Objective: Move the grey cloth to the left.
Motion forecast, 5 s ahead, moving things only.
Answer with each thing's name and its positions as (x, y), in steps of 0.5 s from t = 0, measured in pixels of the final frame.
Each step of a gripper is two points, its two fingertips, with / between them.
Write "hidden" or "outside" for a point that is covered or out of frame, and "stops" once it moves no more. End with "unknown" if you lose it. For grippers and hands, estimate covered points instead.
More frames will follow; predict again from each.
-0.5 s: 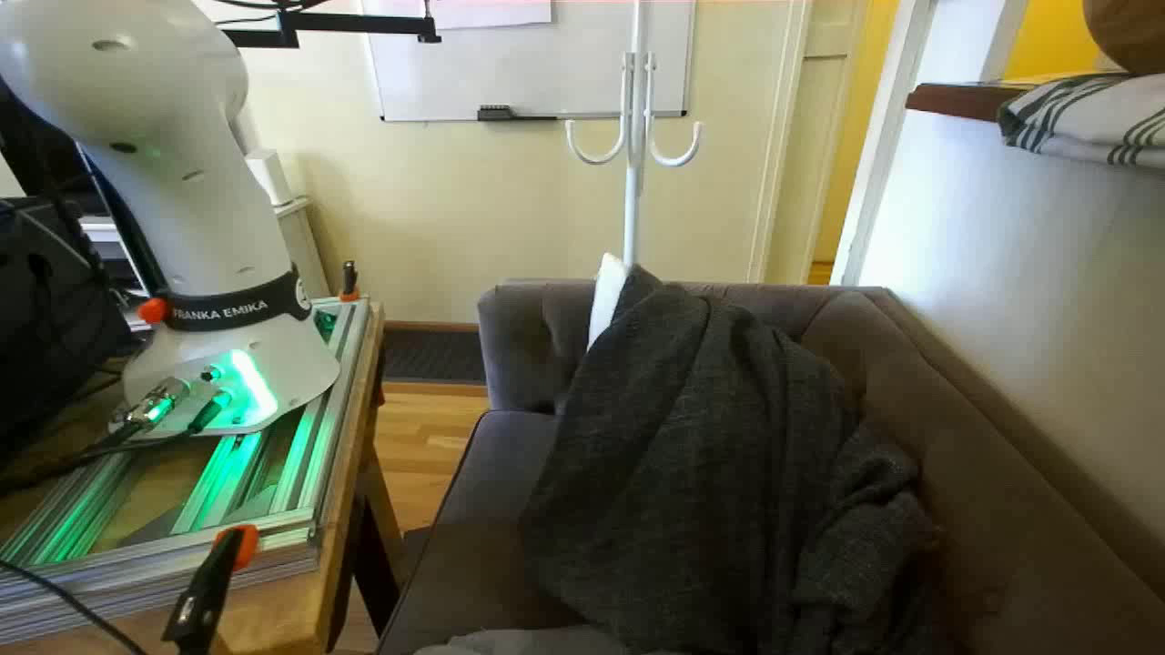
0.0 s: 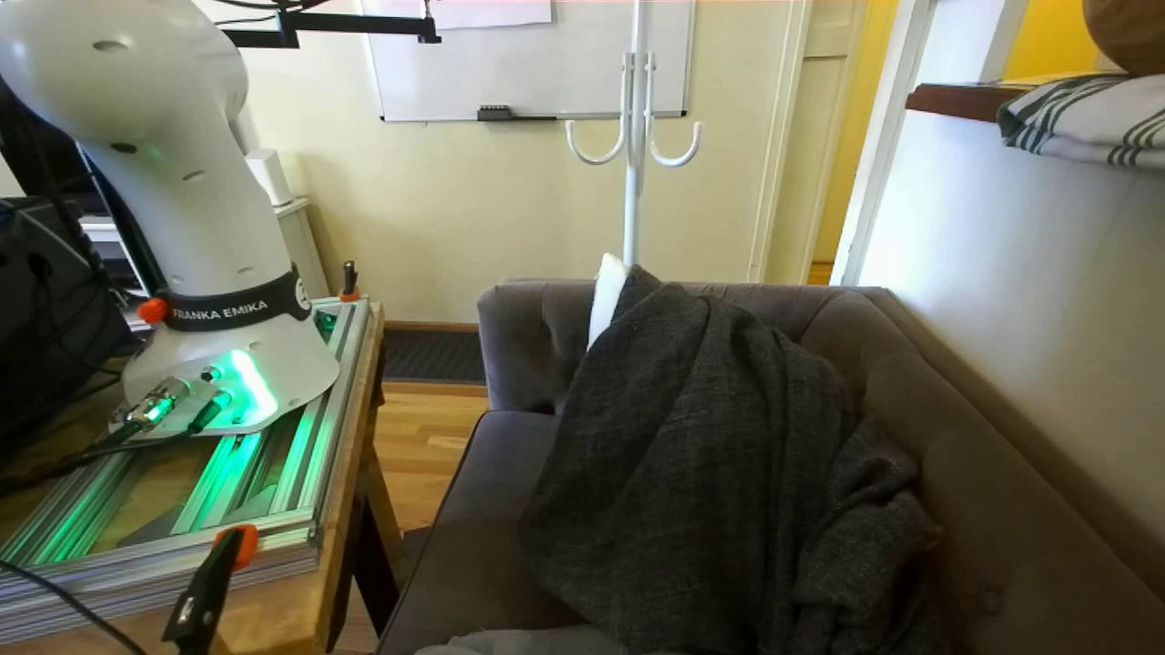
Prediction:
gripper: outside (645, 11)/(648, 0) (678, 155)/(712, 129) (643, 258)/(688, 233) (658, 264)/(702, 237) (717, 423)/(777, 381) (780, 555)/(847, 506) (798, 570)/(867, 522) (821, 592)/(892, 548) (836, 626)/(885, 597) (835, 603)/(847, 596)

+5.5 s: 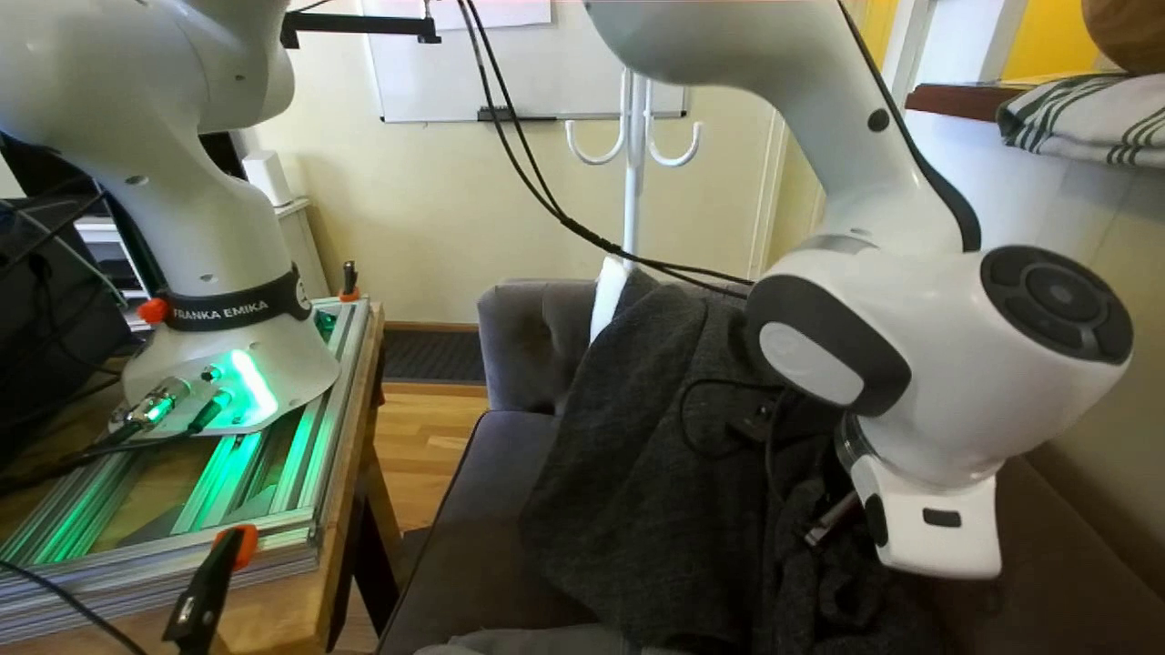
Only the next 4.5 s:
dark grey cloth: (715, 477) (702, 469) (697, 466) stops
gripper: (814, 541)/(819, 536) (729, 402)/(732, 396) (708, 377)/(711, 371) (693, 340)/(695, 335) (657, 294)/(657, 289) (626, 299)/(624, 294) (619, 306)/(608, 276) (661, 314)/(647, 255) (684, 316)/(673, 263) unknown

